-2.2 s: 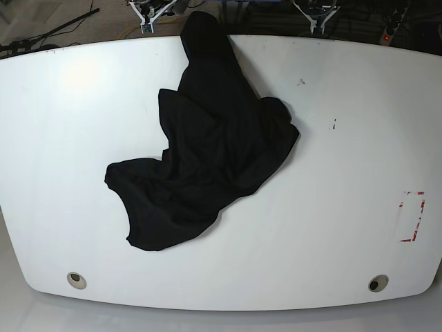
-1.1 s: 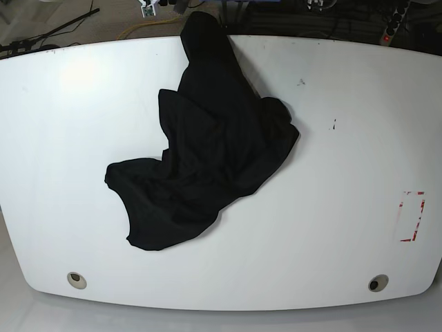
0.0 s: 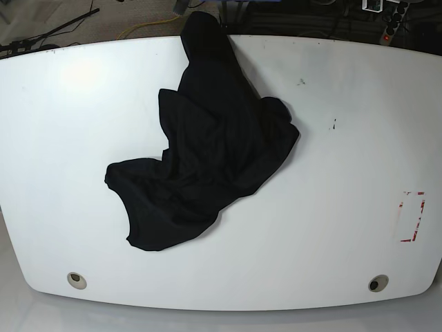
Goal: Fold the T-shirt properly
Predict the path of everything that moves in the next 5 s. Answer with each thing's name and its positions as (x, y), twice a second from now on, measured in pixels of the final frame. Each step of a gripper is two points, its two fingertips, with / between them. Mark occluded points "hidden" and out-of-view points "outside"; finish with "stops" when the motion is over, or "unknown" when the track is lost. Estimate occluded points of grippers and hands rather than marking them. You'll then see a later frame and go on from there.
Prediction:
black T-shirt: (206, 149) (206, 149) (206, 149) (206, 149) (206, 149) (206, 149) (206, 149) (205, 148) (205, 148) (204, 149) (213, 155)
robot's left gripper: (375, 19)/(350, 14) (377, 54)/(351, 51) (379, 63)/(353, 61) (379, 64)/(352, 62) (377, 63)/(351, 61) (368, 62)/(342, 59) (336, 89)/(309, 85) (305, 110)/(276, 100) (292, 113)/(265, 102) (273, 117)/(271, 116) (327, 147)/(325, 146)
robot's right gripper: outside (111, 51)/(103, 52) (121, 104)/(97, 106) (103, 160)/(80, 161) (105, 177)/(87, 173) (122, 183)/(110, 180) (113, 185)/(112, 185) (113, 180)/(111, 180) (111, 179)/(110, 179) (111, 181)/(110, 181) (96, 233)/(94, 234)

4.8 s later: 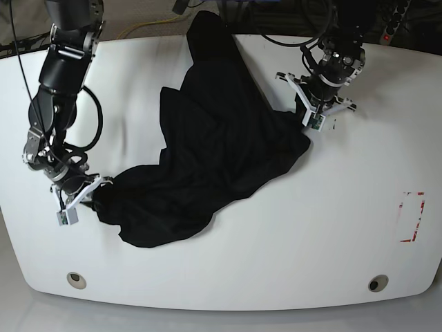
black T-shirt: (206, 151) (224, 162) (260, 266) (219, 273) (224, 218) (232, 183) (233, 171) (240, 178) (240, 178) (235, 177) (230, 175)
robot's left gripper: (300, 122)/(298, 121) (369, 190)/(367, 189) (437, 284)/(435, 284) outside (424, 179)/(422, 178) (399, 118)/(397, 118) (396, 104)/(394, 104) stops
robot's right gripper: (105, 205)/(104, 205) (90, 277)/(89, 277) outside outside (72, 217)/(71, 218) (83, 141)/(82, 141) (86, 134)/(85, 134) (99, 187)/(98, 186) (103, 179)/(84, 174) (107, 131)/(89, 128) (138, 139)/(123, 137)

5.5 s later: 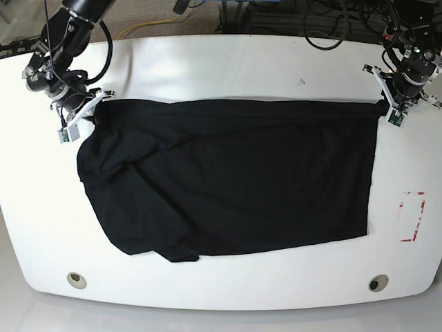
black T-shirt: (224, 174) (212, 171) (212, 205) (238, 255) (227, 280) (209, 230) (214, 197) (218, 174) (218, 158) (217, 152) (217, 150)
robot's left gripper: (393, 114)/(392, 113) (353, 143)/(351, 142) (348, 215)/(346, 215) (395, 312)/(393, 312) outside (402, 280)/(401, 280) (364, 170)/(363, 170) (358, 105)/(357, 105) (363, 76)/(363, 76) (371, 95)/(371, 95) (374, 73)/(372, 72)
robot's right gripper: (109, 125)/(108, 125) (82, 128)/(81, 128) (64, 200)/(63, 200) (59, 285)/(58, 285) outside (59, 256)/(57, 257) (87, 164)/(86, 165) (97, 112)/(96, 113) (99, 99)/(98, 99) (98, 85)/(97, 86) (104, 88)/(103, 88)

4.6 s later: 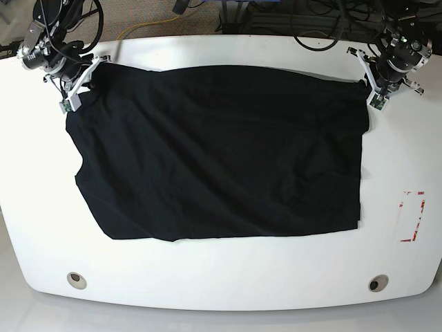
black T-shirt: (217, 151) (218, 149) (218, 149) (218, 149) (218, 149) (218, 149) (218, 150) (219, 154) (215, 176) (199, 219) (234, 284)
robot's left gripper: (371, 91)/(371, 91) (376, 69)/(369, 64) (382, 86)/(364, 74) (385, 96)/(369, 82) (369, 95)/(349, 71) (365, 93)/(346, 70) (364, 91)/(353, 80) (360, 90)/(359, 89) (360, 148)/(359, 147) (379, 253)/(378, 252) outside
robot's right gripper: (98, 85)/(97, 85) (104, 88)/(103, 89) (104, 88)/(103, 88) (109, 88)/(108, 88) (109, 88)/(108, 88) (109, 88)/(108, 88) (109, 88)/(108, 88) (108, 96)/(107, 96) (89, 135)/(87, 136) (58, 222)/(57, 222) outside

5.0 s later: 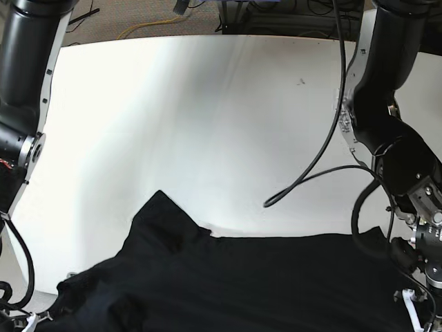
black T-shirt: (234, 284) (222, 272) (192, 223) (208, 177) (215, 147) (223, 142) (222, 155) (222, 165) (221, 168) stops
robot's left gripper: outside outside (377, 251)/(376, 250) (351, 140)/(350, 139) (364, 70)/(363, 69) (385, 81)/(384, 80) (389, 119)/(388, 119) (388, 159)/(387, 159) (374, 170)/(370, 169) (375, 177)/(353, 165) (363, 160)/(342, 149)
robot's right gripper: outside outside (50, 234)/(49, 235) (71, 152)/(69, 152) (78, 93)/(76, 93) (88, 89)/(87, 89) (85, 107)/(84, 107) (91, 136)/(90, 136) (98, 151)/(93, 151) (100, 119)/(81, 118) (137, 91)/(118, 90)

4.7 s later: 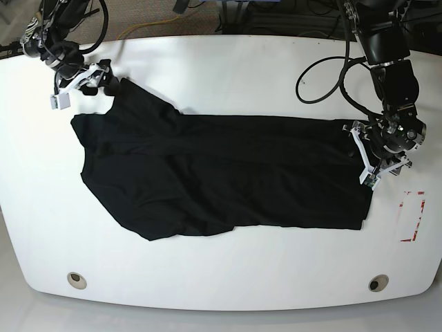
black T-shirt: (221, 168) (222, 169) (226, 162) (230, 156) (232, 155) (233, 154) (233, 153) (233, 152) (233, 152) (233, 131) (233, 119)
robot's left gripper: (373, 171)/(351, 159) (359, 163)/(338, 153) (358, 143)/(336, 132) (365, 121)/(343, 108) (370, 120)/(348, 106) (370, 122)/(349, 107) (391, 135)/(367, 122) (395, 113)/(372, 105) (380, 109)/(377, 108) (380, 82)/(379, 82) (396, 92)/(376, 82)
robot's right gripper: (113, 97)/(94, 96) (143, 101)/(125, 100) (128, 106)/(126, 106) (114, 133)/(112, 133) (110, 162)/(109, 162) (92, 154)/(69, 156) (91, 122)/(70, 122) (96, 122)/(86, 121) (93, 120)/(91, 120) (81, 94)/(79, 94) (92, 91)/(66, 94)

